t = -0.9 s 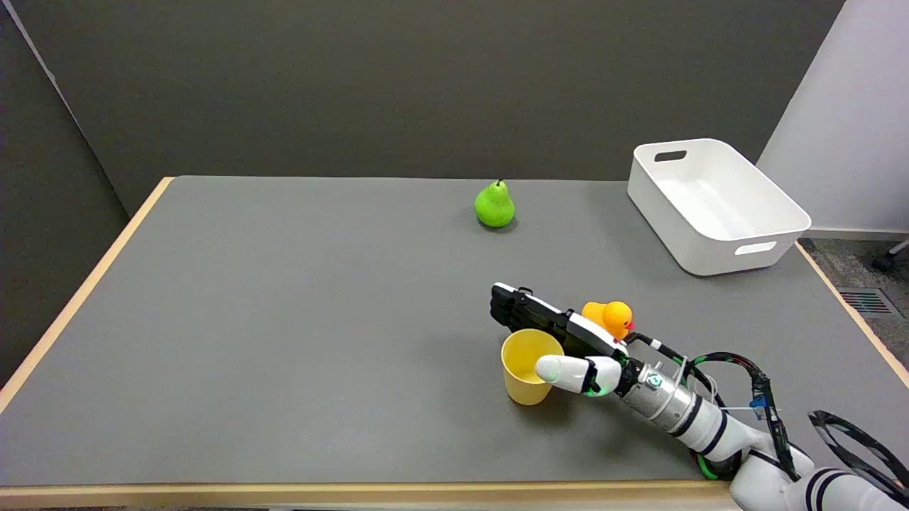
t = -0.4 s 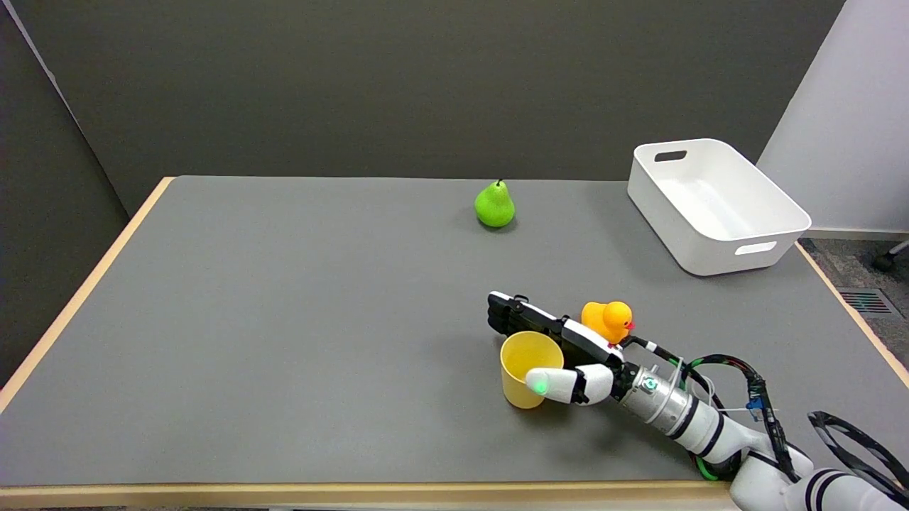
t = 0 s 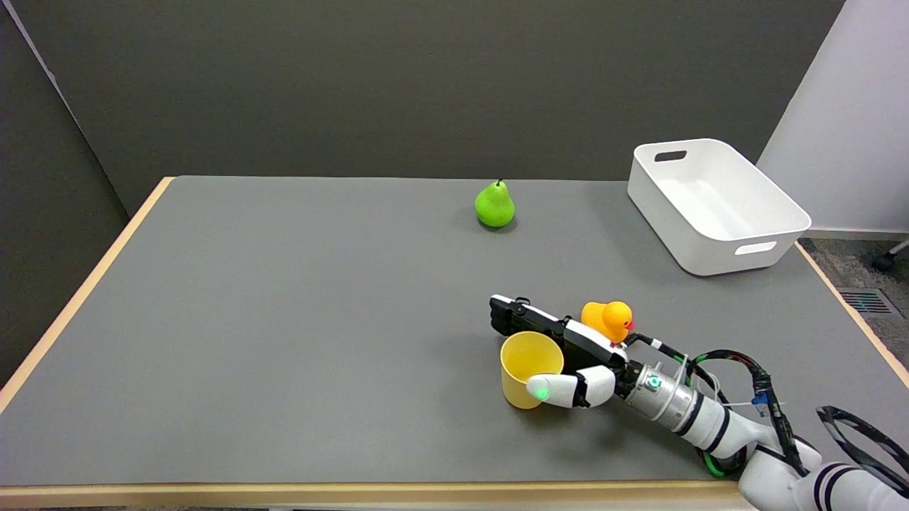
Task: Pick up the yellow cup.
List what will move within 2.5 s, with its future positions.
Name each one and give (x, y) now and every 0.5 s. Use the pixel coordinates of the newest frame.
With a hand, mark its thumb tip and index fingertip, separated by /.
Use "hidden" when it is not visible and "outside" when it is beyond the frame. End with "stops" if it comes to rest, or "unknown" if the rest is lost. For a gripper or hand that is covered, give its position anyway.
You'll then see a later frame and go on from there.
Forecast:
robot hand: (530, 386)/(493, 299) (534, 386)/(496, 301) (537, 390)/(498, 307) (535, 392)/(498, 309) (535, 387)/(507, 316) (535, 385)/(513, 319)

